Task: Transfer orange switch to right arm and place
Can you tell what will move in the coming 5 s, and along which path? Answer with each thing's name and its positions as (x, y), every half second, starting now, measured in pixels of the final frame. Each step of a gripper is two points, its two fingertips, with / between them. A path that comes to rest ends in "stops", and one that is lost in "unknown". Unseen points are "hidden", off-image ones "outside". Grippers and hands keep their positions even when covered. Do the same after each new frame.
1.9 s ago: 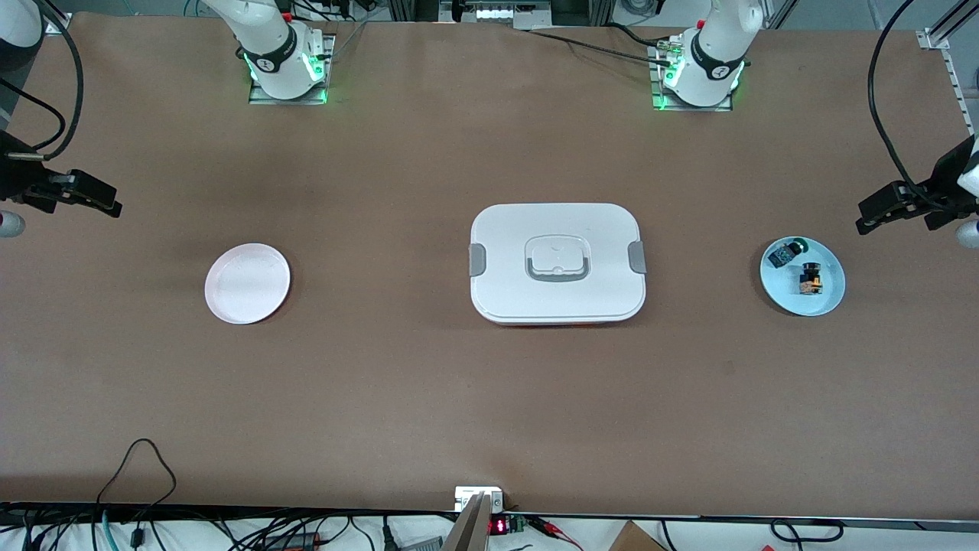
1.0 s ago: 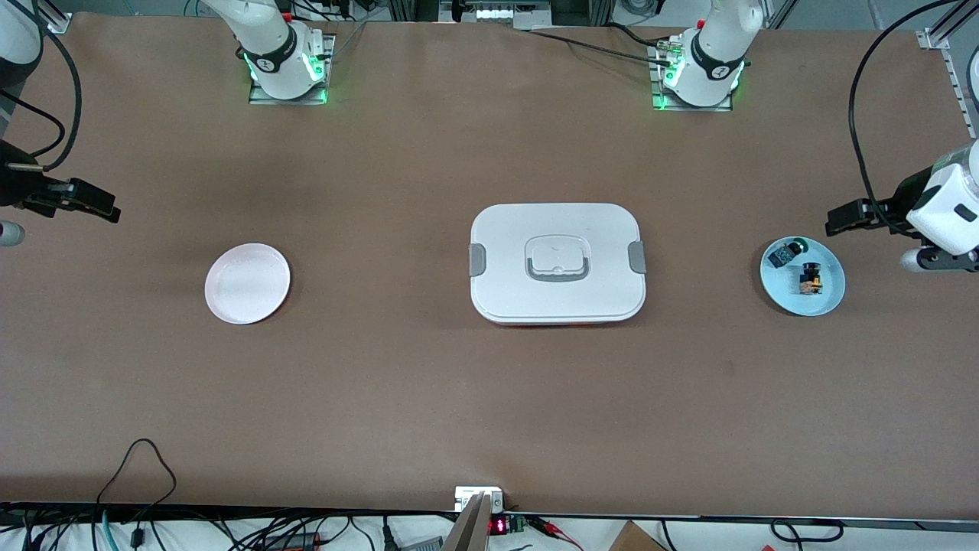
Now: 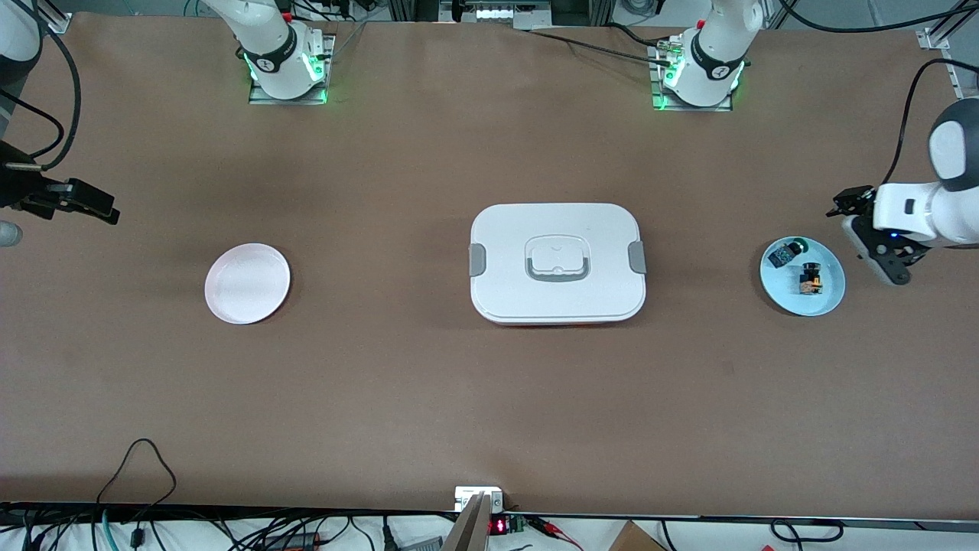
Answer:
orange and black switch: (811, 279) (811, 279) (811, 279) (811, 279) (811, 279) (811, 279) (811, 279) (803, 280) (771, 283) (693, 272) (604, 242)
robot's left gripper: (832, 215)/(861, 253) (825, 224)/(837, 266) (821, 248)/(824, 288) (812, 254)/(811, 293) (809, 258)/(809, 296) (809, 259)/(810, 297) (810, 263)/(810, 297) (808, 267)/(808, 296) (768, 270)/(768, 302) (690, 255)/(687, 291) (601, 220)/(594, 263)
robot's right gripper: (54, 214)/(114, 219) (53, 214)/(112, 219) (59, 216)/(118, 220) (66, 217)/(125, 221) (67, 218)/(126, 221) (85, 223)/(143, 224) (95, 226)/(153, 226) (104, 222)/(162, 222) (132, 213)/(184, 210) (240, 218)/(267, 210) (308, 234)/(300, 225)

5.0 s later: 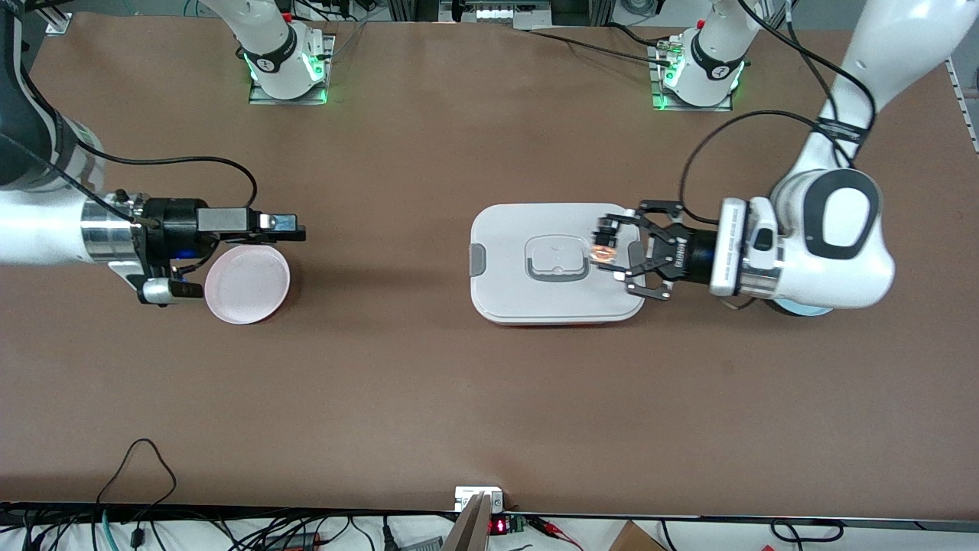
orange and black switch: (604, 242) (495, 218) (457, 208) (454, 206) (453, 207) (453, 208) (453, 210) (453, 211) (452, 213) (445, 218) (394, 243)
robot's left gripper: (601, 220)/(594, 263) (487, 195)/(486, 244) (452, 184)/(455, 234) (447, 181)/(450, 232) (447, 181)/(450, 233) (449, 187)/(452, 238) (446, 187)/(450, 237) (446, 190)/(450, 239) (450, 187)/(454, 245) (529, 243)/(544, 310) (676, 258)/(688, 324)
robot's right gripper: (308, 234)/(300, 225) (380, 248)/(368, 233) (405, 241)/(391, 229) (433, 218)/(423, 217) (443, 211)/(434, 215) (461, 206)/(454, 212) (466, 207)/(461, 211) (465, 212)/(463, 214) (464, 214)/(462, 216) (460, 217)/(458, 219) (409, 244)/(411, 244)

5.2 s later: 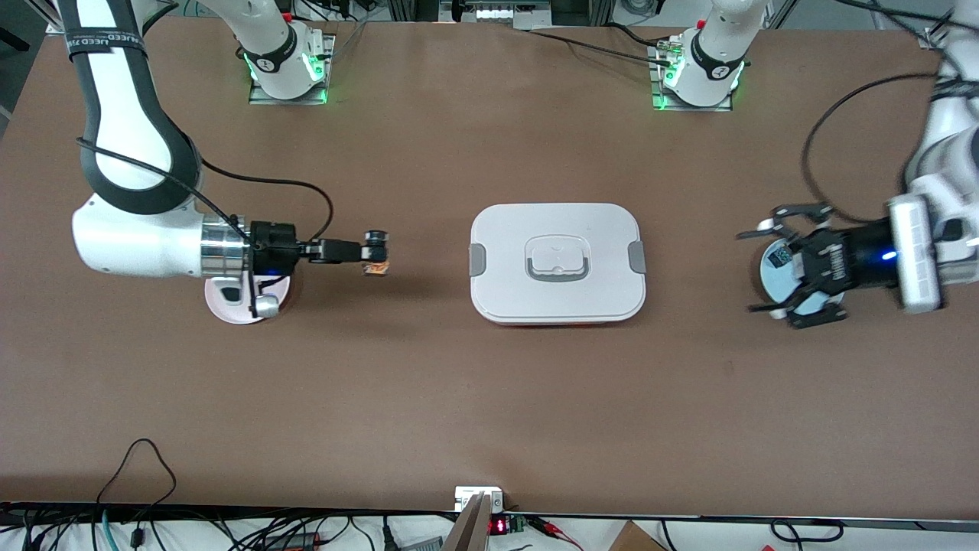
orange and black switch: (375, 253) (309, 259) (256, 263) (241, 276) (249, 277) stops
robot's left gripper: (734, 240)/(744, 307) (820, 203)/(837, 264) (793, 172)/(825, 229) (772, 141)/(825, 186) (875, 179)/(943, 211) (860, 194)/(925, 207) (846, 195)/(909, 201) (824, 200)/(885, 196) (826, 209)/(885, 204) (830, 211)/(889, 205) (841, 217)/(898, 210)
robot's right gripper: (382, 254)/(387, 254) (307, 262)/(319, 256) (245, 273)/(258, 262) (227, 293)/(236, 278) (242, 289)/(250, 275) (246, 288)/(253, 274) (238, 294)/(254, 269) (209, 284)/(246, 263) (195, 259)/(236, 249) (153, 233)/(201, 230) (63, 234)/(126, 235)

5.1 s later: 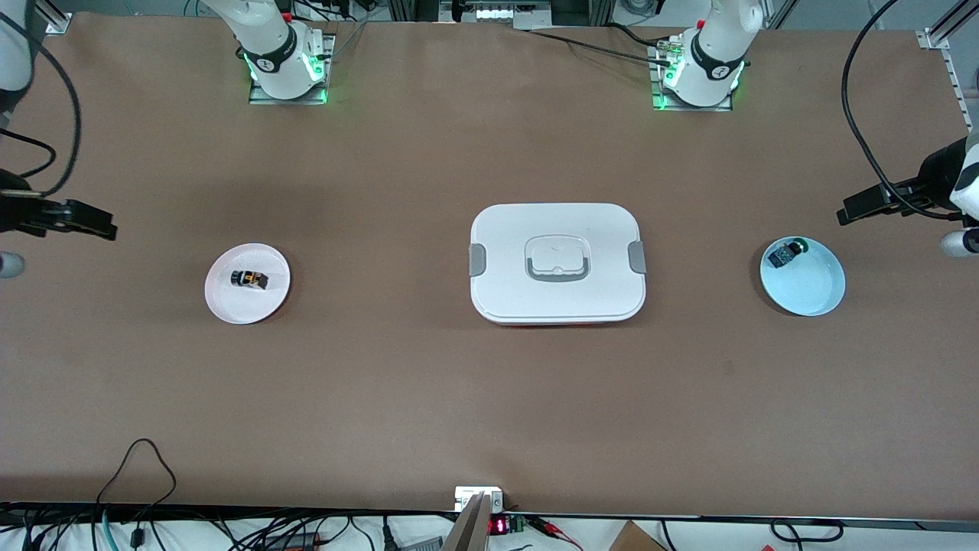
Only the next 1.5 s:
robot's right gripper: (49, 230)/(113, 234) (48, 225)/(107, 231) (38, 211)/(98, 217) (39, 210)/(98, 216)

